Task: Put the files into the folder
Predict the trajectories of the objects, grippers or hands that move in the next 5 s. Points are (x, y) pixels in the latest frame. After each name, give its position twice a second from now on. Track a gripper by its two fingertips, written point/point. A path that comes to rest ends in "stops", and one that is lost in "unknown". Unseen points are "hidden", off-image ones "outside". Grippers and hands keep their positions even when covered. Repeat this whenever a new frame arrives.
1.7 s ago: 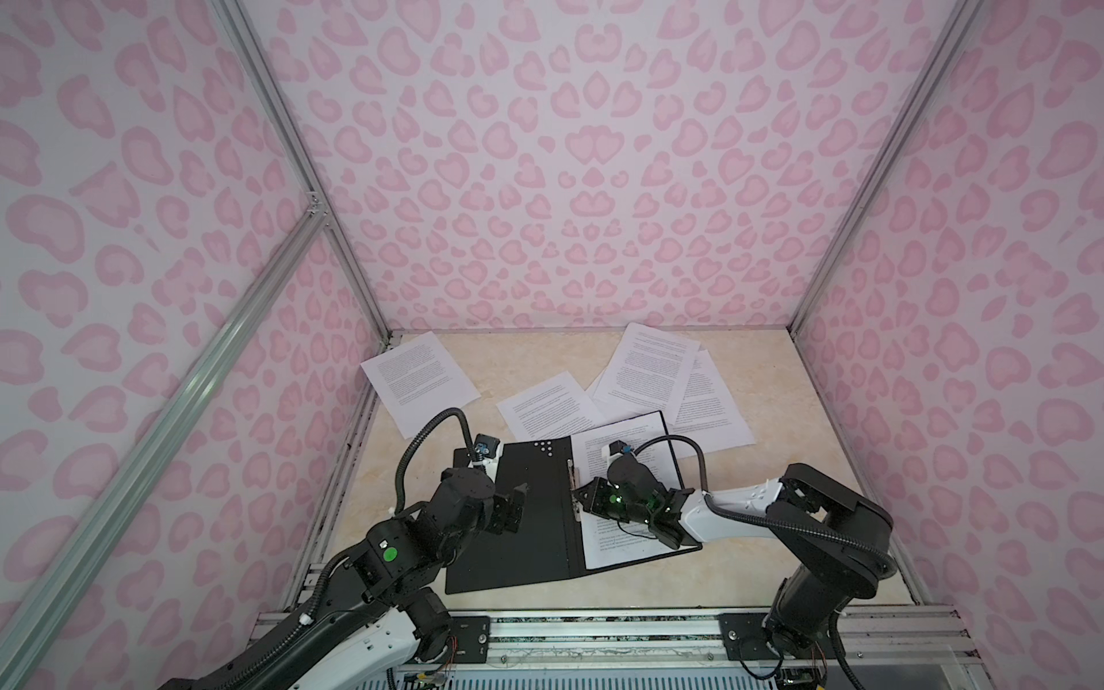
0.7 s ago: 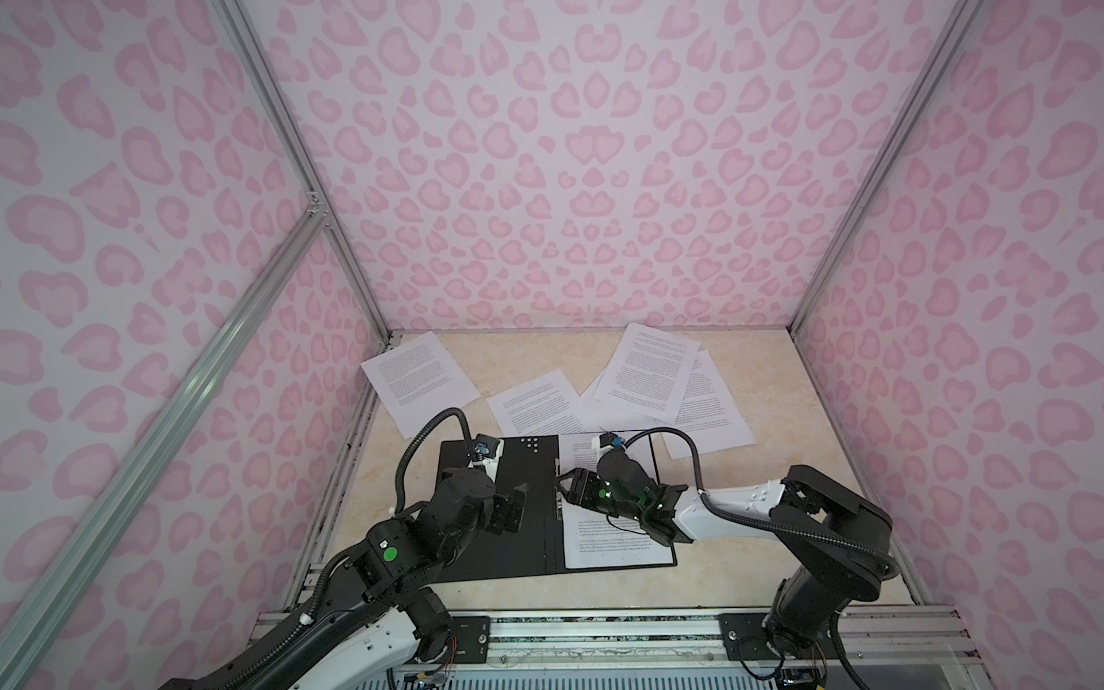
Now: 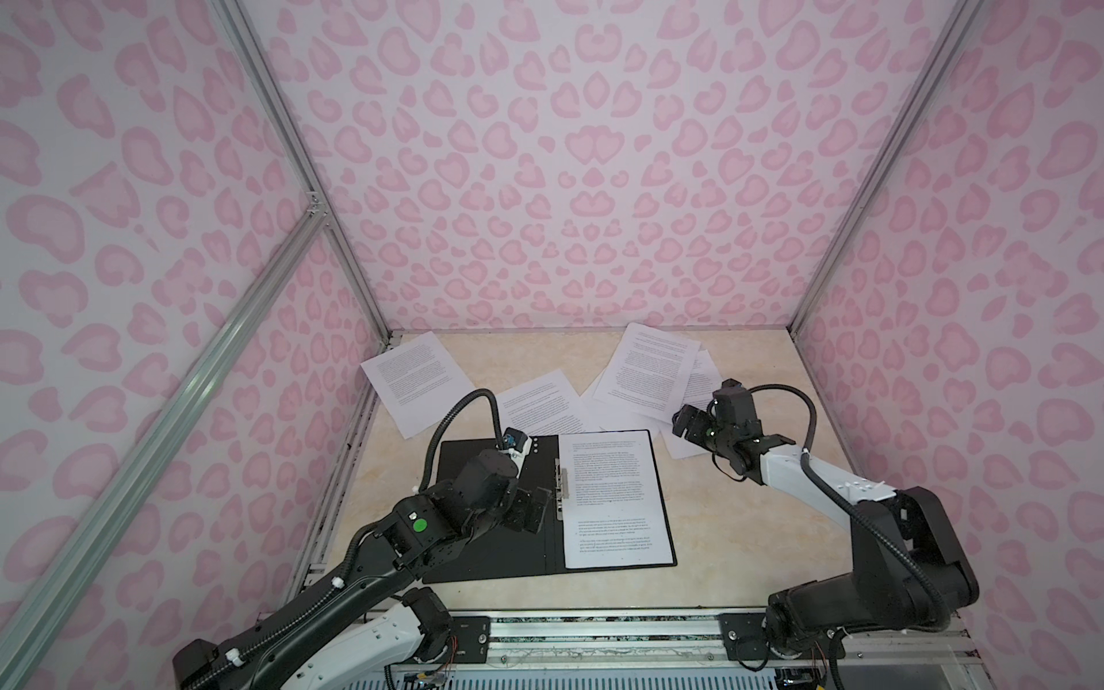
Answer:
printed paper sheet: (697, 405) (707, 421) (717, 437) (725, 451) stops
printed paper sheet: (650, 373) (663, 381) (676, 389) stops
robot's left gripper: (505, 476)/(550, 494) (569, 482)/(610, 492) (617, 478)/(660, 488) (682, 494)/(726, 503) (697, 480)/(738, 479) (688, 481)/(728, 479) stops
robot's right gripper: (674, 417)/(707, 432) (693, 394)/(719, 414) (713, 429)/(736, 456) (741, 450)/(768, 478) (765, 470)/(787, 505) (763, 466)/(783, 499) (738, 450)/(755, 477) (740, 428)/(754, 456) (745, 429)/(760, 456) (747, 435)/(757, 454) (751, 443)/(758, 454)

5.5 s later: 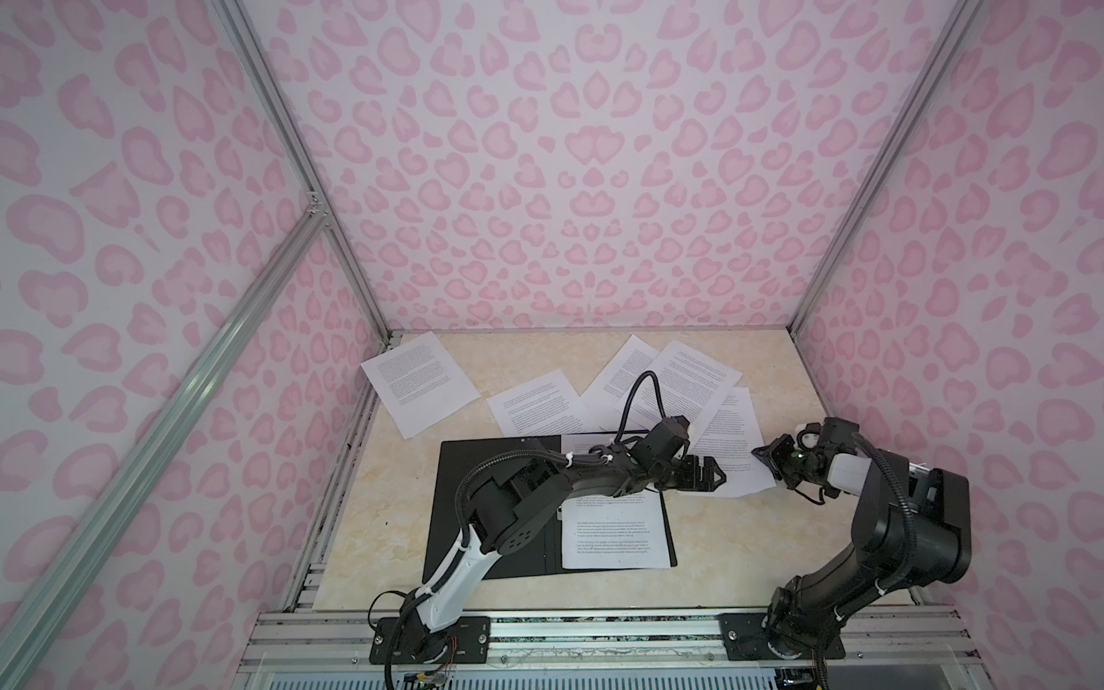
printed paper sheet: (724, 443) (724, 443) (733, 434) (742, 425) (711, 443) (671, 468) (631, 493) (619, 499) stops
robot's left gripper: (685, 482)/(721, 482) (691, 470)/(729, 475) (677, 444)/(714, 461) (544, 434)/(585, 463) (476, 476)/(522, 496) (474, 485)/(519, 504) (480, 487)/(524, 508) stops
robot's right gripper: (753, 451)/(756, 455) (757, 444)/(758, 445) (769, 419)/(770, 419) (751, 405)/(752, 405) (658, 408)/(659, 408) (644, 425)/(645, 425) (657, 493)/(658, 493) (661, 496)/(662, 496) (647, 498)/(647, 498) stops

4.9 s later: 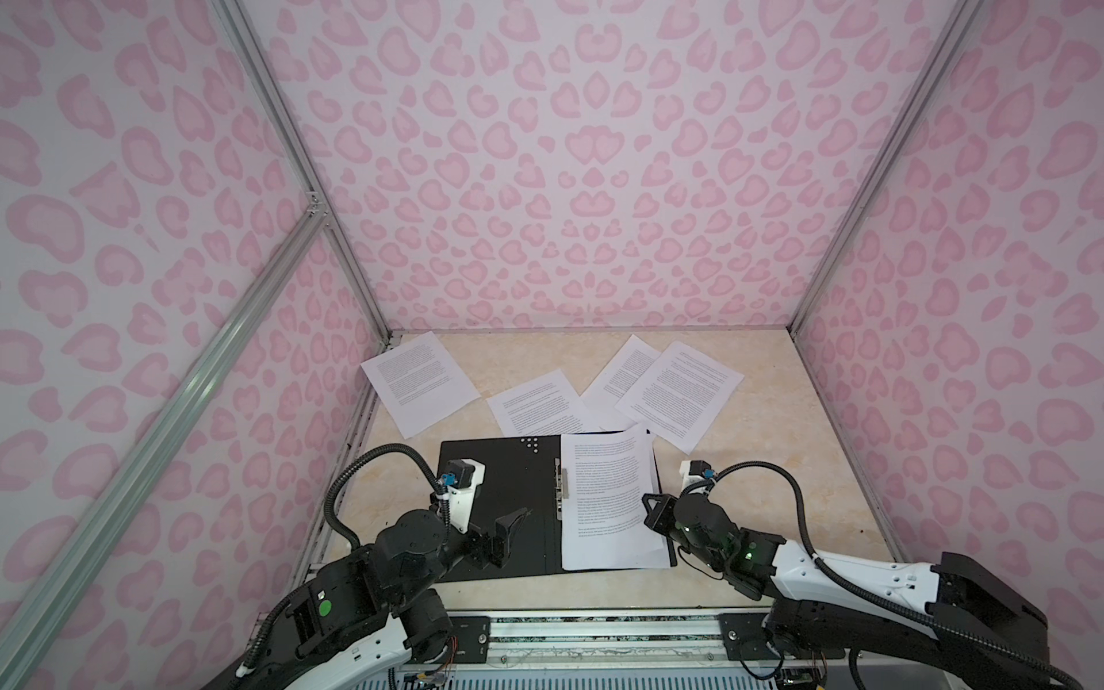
printed paper sheet: (683, 395) (683, 395) (683, 395) (683, 395) (683, 395) (683, 395) (683, 395) (685, 396) (697, 402) (699, 402) (754, 433)
robot's right gripper: (644, 497)/(644, 497) (639, 498)/(641, 499) (626, 493)/(654, 506) (627, 495)/(661, 509) (656, 472)/(691, 486) (683, 412)/(701, 422) (666, 408)/(680, 417) (684, 415)/(699, 427) (687, 401)/(706, 412) (660, 416)/(679, 428) (751, 439)/(771, 460)

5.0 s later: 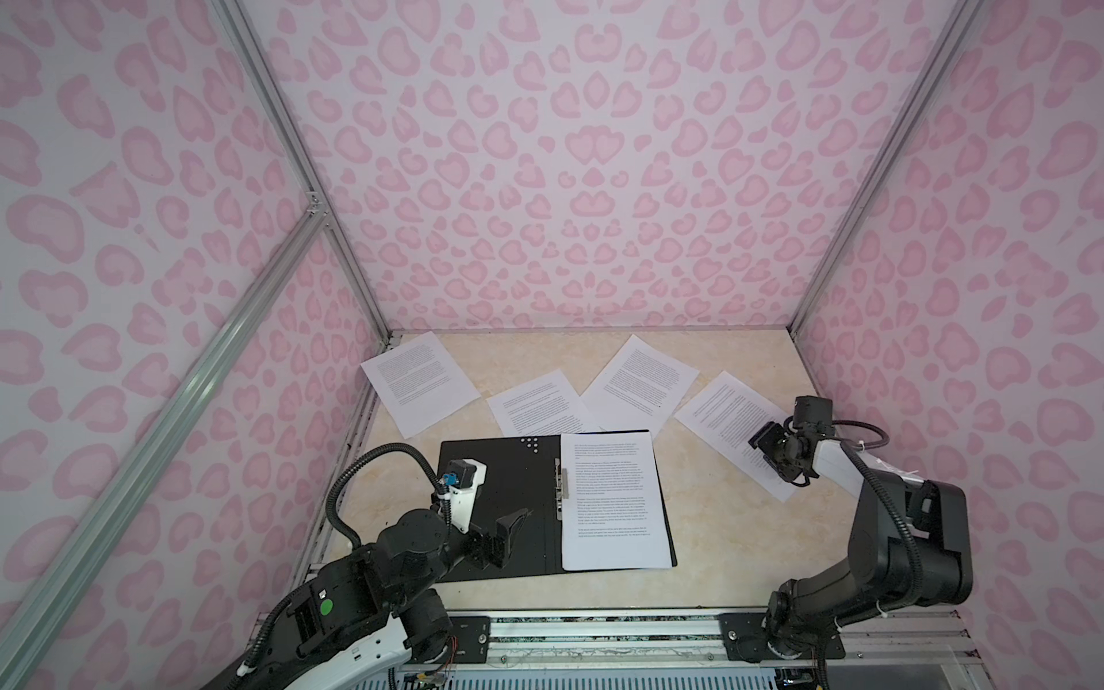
printed paper sheet: (754, 433) (757, 449) (758, 463) (755, 465) (752, 467) (718, 445) (731, 451) (752, 459) stops
robot's left gripper: (483, 489)/(526, 510) (483, 489)/(527, 510) (499, 492)/(541, 515) (616, 477)/(656, 497) (670, 450)/(711, 467) (664, 444)/(703, 455) (654, 443)/(692, 450) (681, 461)/(718, 471) (697, 434)/(735, 443) (685, 439)/(721, 447) (691, 444)/(724, 446)
robot's right gripper: (751, 439)/(771, 460) (700, 419)/(720, 433) (704, 466)/(724, 482) (768, 459)/(792, 490) (749, 453)/(772, 478) (695, 419)/(720, 432) (673, 446)/(694, 458) (755, 445)/(781, 468) (758, 445)/(781, 471) (762, 464)/(785, 493) (760, 458)/(780, 485)

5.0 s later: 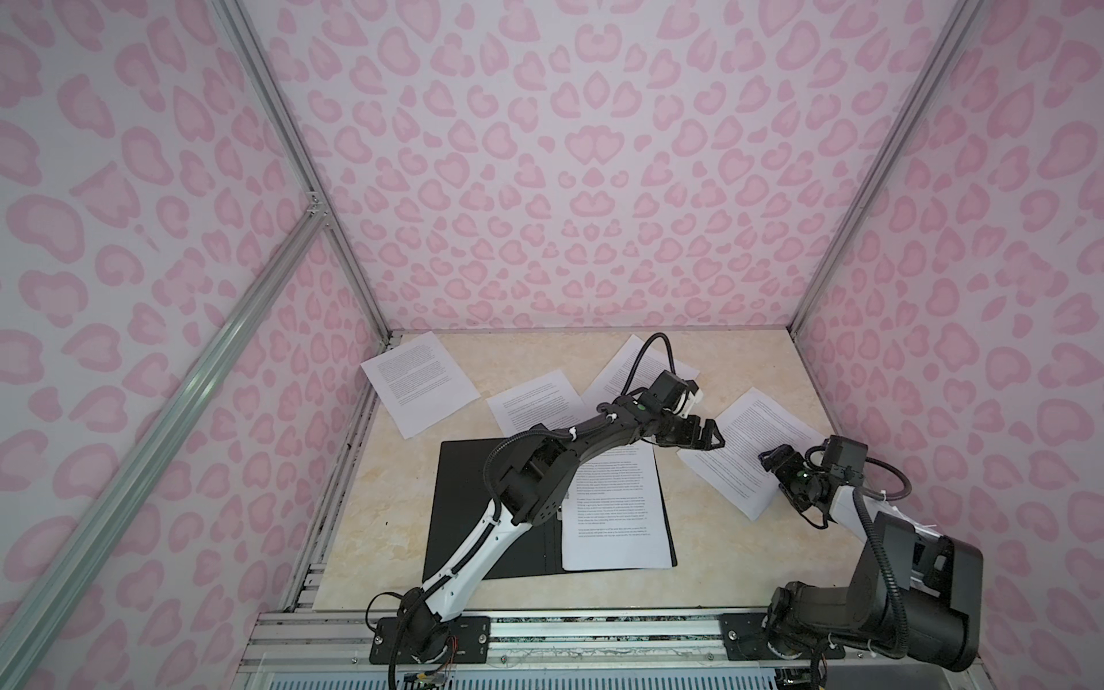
printed paper sheet: (754, 452) (750, 452) (751, 453) (752, 453) (753, 453) (751, 456) (744, 456) (737, 436) (718, 393) (680, 302) (634, 262)
robot's left gripper: (691, 444)/(724, 446) (697, 453)/(723, 447) (707, 452)/(708, 452) (708, 466)/(709, 467) (705, 462)/(706, 463) (703, 464)/(704, 464) (692, 459)/(693, 459) (694, 444)/(695, 444) (685, 409)/(686, 410) (664, 332)/(665, 333) (591, 315)/(592, 315)
robot's right gripper: (760, 458)/(780, 485) (758, 456)/(777, 483) (754, 456)/(773, 485) (753, 446)/(772, 476) (754, 448)/(775, 479) (759, 447)/(781, 478) (755, 457)/(777, 488) (745, 461)/(768, 490) (740, 460)/(764, 488) (730, 460)/(755, 486) (719, 454)/(745, 476)

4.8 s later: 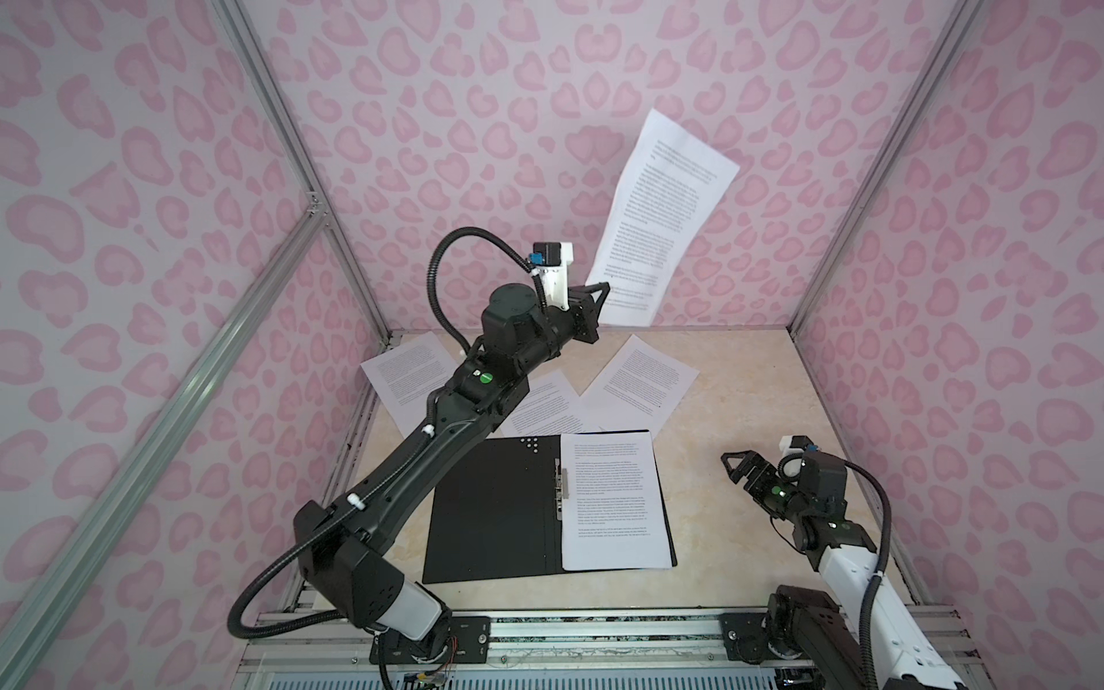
printed paper sheet: (657, 219) (600, 326) (555, 423) (546, 458) (538, 488) (538, 491) (542, 488) (549, 481) (588, 485) (623, 497) (623, 497)
robot's left gripper: (605, 284)/(606, 284) (582, 354)/(583, 354) (536, 444)/(537, 443) (516, 504)/(516, 503) (507, 522)/(508, 521) (507, 530)/(507, 530) (512, 528)/(512, 528) (510, 524)/(523, 515) (486, 472)/(519, 466) (480, 476)/(519, 474) (483, 476)/(522, 476)
robot's right gripper: (723, 456)/(749, 480) (711, 454)/(737, 476) (665, 459)/(693, 473) (607, 471)/(637, 477) (567, 480)/(594, 483) (558, 479)/(579, 482) (560, 479)/(570, 481) (565, 476)/(566, 476) (611, 468)/(612, 468) (646, 489)/(647, 490) (646, 489)/(647, 489)

